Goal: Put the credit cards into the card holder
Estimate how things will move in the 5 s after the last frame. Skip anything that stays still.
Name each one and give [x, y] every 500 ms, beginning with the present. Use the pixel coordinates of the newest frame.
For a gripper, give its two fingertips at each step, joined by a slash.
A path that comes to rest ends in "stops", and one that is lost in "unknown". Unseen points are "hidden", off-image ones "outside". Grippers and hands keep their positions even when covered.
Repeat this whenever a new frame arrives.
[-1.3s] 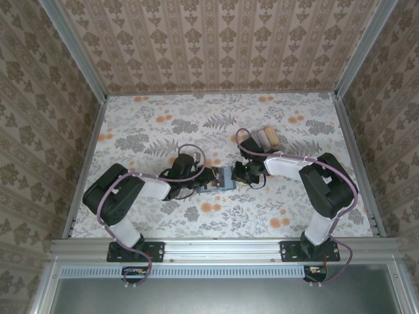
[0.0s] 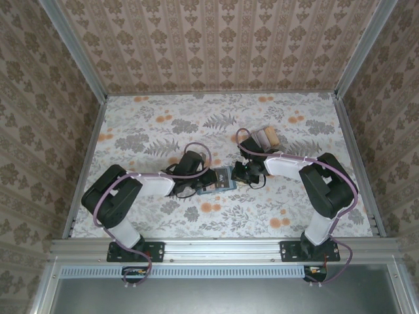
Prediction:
teal card holder: [215, 179] [215, 179] [215, 179] [215, 179] [216, 179] [217, 179] [218, 179] [221, 179] [224, 179] stops
robot's left gripper: [214, 179]/[216, 179] [217, 178]/[219, 177] [206, 180]/[212, 177] [192, 173]/[200, 168] [191, 179]/[200, 174] [195, 178]/[202, 174] [203, 173]/[208, 170] [218, 169]/[223, 166] [223, 175]/[228, 172] [221, 174]/[227, 172] [219, 174]/[220, 174]
robot's right gripper: [234, 180]/[237, 181] [234, 179]/[237, 180] [234, 179]/[237, 181] [233, 180]/[237, 181] [233, 180]/[237, 181] [233, 180]/[237, 181] [233, 180]/[236, 181] [232, 180]/[236, 182] [238, 172]/[243, 174] [237, 174]/[239, 175] [231, 173]/[232, 174]

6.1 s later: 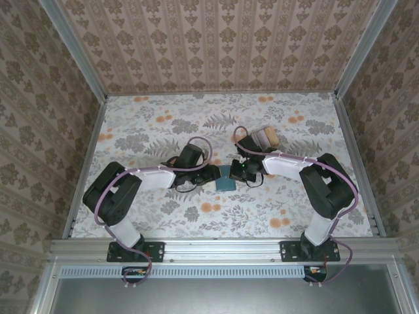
robot's right gripper: [232, 178]/[233, 178] [231, 178]/[233, 178] [240, 169]/[247, 171] [246, 174]/[249, 174] [248, 175]/[251, 176] [248, 175]/[248, 175] [238, 174]/[238, 174] [232, 177]/[232, 177] [230, 176]/[230, 176] [228, 176]/[229, 176] [226, 176]/[230, 177]

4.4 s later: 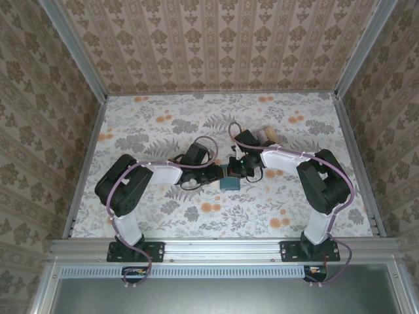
robot's right gripper: [229, 176]/[229, 176] [228, 176]/[229, 177] [230, 168]/[234, 168] [238, 171]/[240, 172] [233, 173]/[235, 173] [231, 173]/[233, 174] [238, 172]/[240, 172] [234, 173]/[236, 174] [232, 174]/[234, 175] stops

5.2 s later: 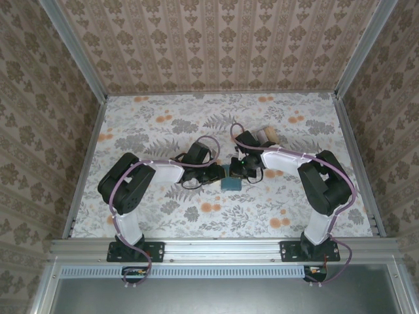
teal card holder: [231, 177] [231, 177] [232, 177] [232, 177] [232, 177] [232, 177] [232, 177] [232, 177] [232, 177] [226, 185] [218, 189]
robot's left gripper: [222, 179]/[225, 177] [222, 179]/[225, 177] [222, 179]/[226, 177] [223, 179]/[227, 177] [223, 179]/[227, 177] [223, 179]/[227, 177] [223, 179]/[227, 177] [223, 179]/[226, 177] [223, 179]/[226, 177] [217, 185]/[221, 183] [205, 183]/[211, 182]
robot's right gripper: [231, 176]/[233, 177] [232, 175]/[233, 176] [235, 175]/[238, 176] [235, 177]/[237, 177] [234, 177]/[236, 177] [233, 176]/[235, 176] [234, 176]/[235, 177] [233, 177]/[235, 177] [233, 177]/[235, 177] [227, 183]/[229, 184] [241, 160]/[261, 162]

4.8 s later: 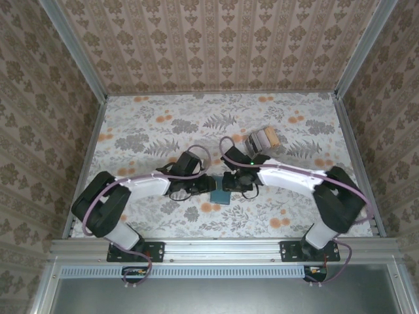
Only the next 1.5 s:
robot's left gripper: [210, 189]/[215, 188] [191, 172]/[198, 171] [138, 157]/[160, 151] [115, 155]/[138, 150]
robot's right gripper: [226, 188]/[233, 188] [276, 153]/[301, 156] [286, 152]/[310, 154] [286, 146]/[308, 149]

